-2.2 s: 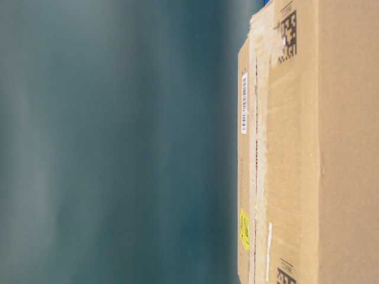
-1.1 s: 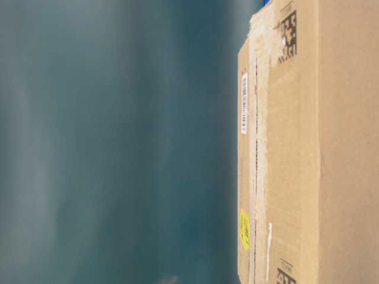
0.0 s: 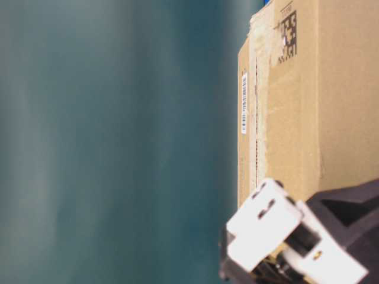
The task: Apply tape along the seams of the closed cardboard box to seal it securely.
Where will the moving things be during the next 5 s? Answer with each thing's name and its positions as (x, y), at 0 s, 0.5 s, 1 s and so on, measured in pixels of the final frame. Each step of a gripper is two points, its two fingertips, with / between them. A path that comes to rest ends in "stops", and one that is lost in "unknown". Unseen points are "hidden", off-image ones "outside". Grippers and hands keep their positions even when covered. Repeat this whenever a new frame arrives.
strip of brown tape: hidden hidden hidden (244, 127) (198, 134) (223, 138) (242, 148) (255, 155) stops
left gripper: outside outside outside (174, 150)/(183, 160) (153, 148)/(159, 153) (187, 154)/(192, 158) (216, 167)/(221, 171) (240, 180)/(244, 186) (246, 186)/(250, 192) (246, 186)/(250, 192) (239, 180)/(251, 193)
right gripper: outside outside outside outside outside outside outside outside (141, 100)/(136, 101) (201, 145)/(195, 146) (239, 153)/(233, 154)

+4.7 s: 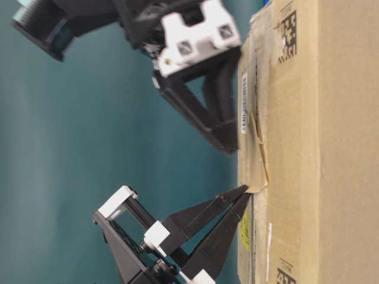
left gripper: (246, 186)/(250, 192) (235, 177)/(252, 194) (224, 168)/(254, 195) (208, 164)/(246, 196) (184, 168)/(222, 196) (161, 173)/(198, 195) (173, 172)/(180, 175) (215, 143)/(221, 147) (227, 153)/(233, 157) (239, 163)/(245, 167) (252, 173)/(257, 176)
right gripper: (233, 151)/(227, 152) (244, 154)/(237, 156) (254, 157)/(247, 159) (259, 157)/(253, 159) (257, 151)/(250, 153) (253, 145)/(246, 147) (192, 143)/(188, 144) (210, 150)/(205, 151) (223, 141)/(218, 141) (235, 132)/(231, 132) (248, 123)/(243, 123)

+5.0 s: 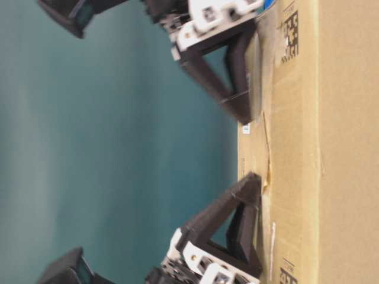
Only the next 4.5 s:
left gripper: (252, 173)/(257, 176) (258, 171)/(264, 174) (264, 169)/(270, 172) outside outside outside outside outside outside outside
right gripper: (248, 122)/(243, 123) (257, 138)/(252, 139) (266, 153)/(260, 155) outside outside outside outside outside outside outside

